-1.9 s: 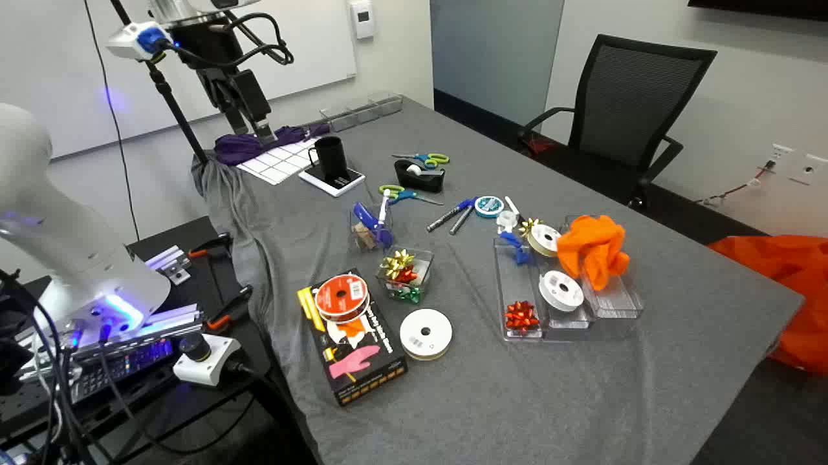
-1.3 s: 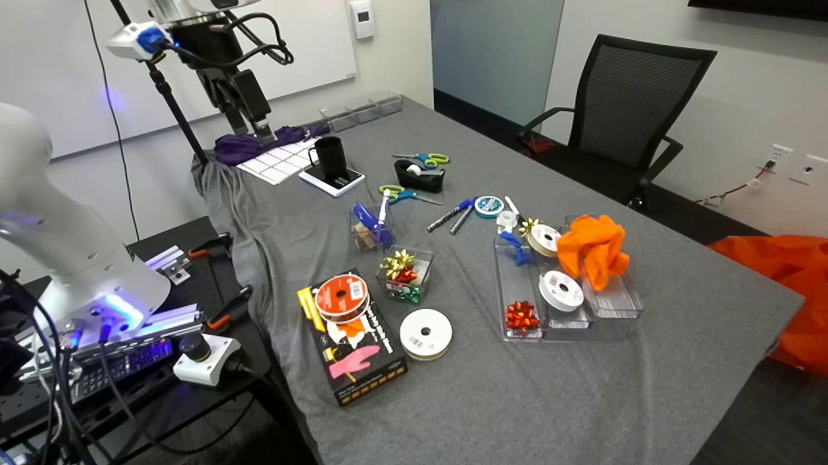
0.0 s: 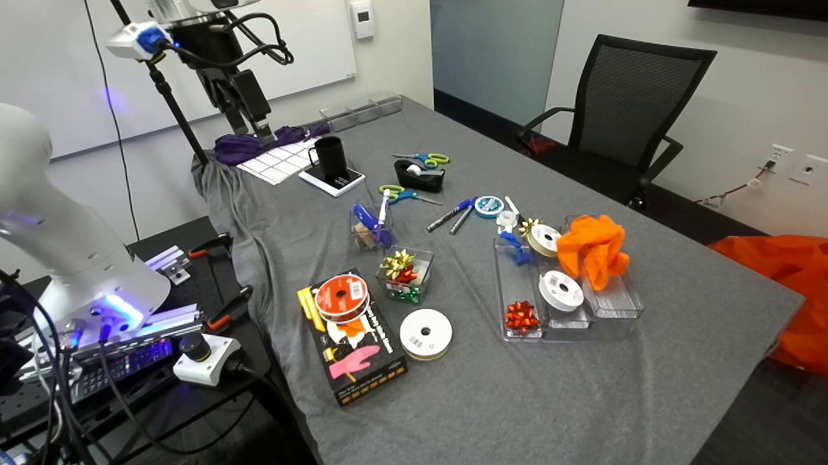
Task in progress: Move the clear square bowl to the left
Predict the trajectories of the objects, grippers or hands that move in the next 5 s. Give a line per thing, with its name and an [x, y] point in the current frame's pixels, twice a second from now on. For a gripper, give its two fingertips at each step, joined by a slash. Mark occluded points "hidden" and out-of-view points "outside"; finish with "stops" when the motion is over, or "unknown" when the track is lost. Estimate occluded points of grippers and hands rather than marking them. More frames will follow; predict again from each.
gripper: [269, 140]/[244, 133] [269, 140]/[244, 133] [274, 139]/[250, 132] [301, 150]/[282, 140] [352, 173]/[336, 161] [374, 205]/[358, 186] [378, 206]/[362, 188] [377, 209]/[363, 189] [390, 215]/[384, 192] [411, 232]/[412, 206] [427, 248]/[430, 223]

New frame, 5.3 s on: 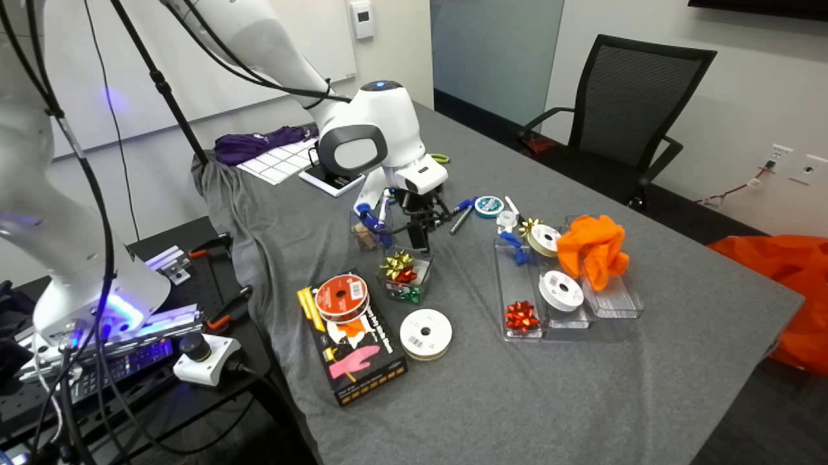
clear square bowl with gift bows: [405, 275] [406, 275] [409, 274] [416, 275] [415, 270] [402, 251] [364, 219] [336, 212] [331, 205] [324, 197] [316, 194]
gripper: [429, 255]/[432, 230] [428, 258]/[431, 234] [432, 260]/[434, 245] [435, 257]/[436, 256] [439, 258]/[439, 257] [420, 232]/[420, 231] [378, 195]/[377, 194] [341, 188]/[340, 187] [342, 183]/[341, 182] [328, 179]/[327, 179] [321, 174]/[320, 174]

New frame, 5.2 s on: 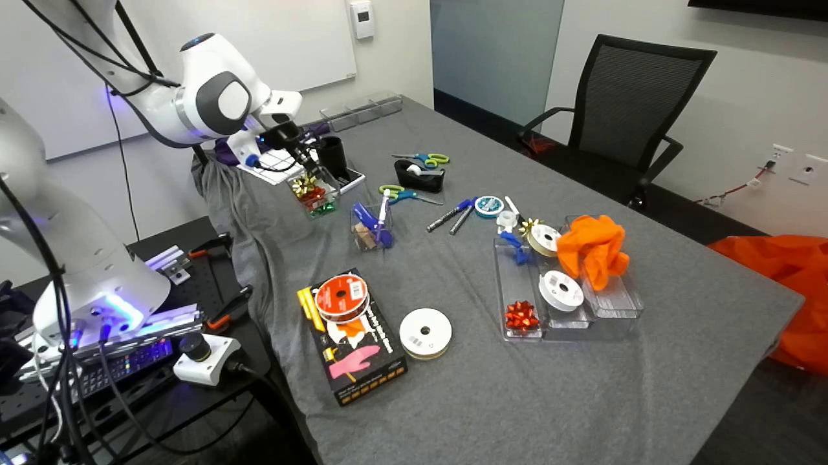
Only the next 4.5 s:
clear square bowl with gift bows: [313, 192] [310, 200] [307, 207] [308, 221] stops
gripper: [319, 174]/[319, 174] [319, 174]/[319, 173] [314, 186]/[314, 185] [315, 204]/[315, 203] [316, 217]/[314, 209] [314, 216]/[309, 203] [312, 208]/[305, 193] [310, 199]/[301, 182] [304, 205]/[295, 187] [301, 219]/[291, 199]

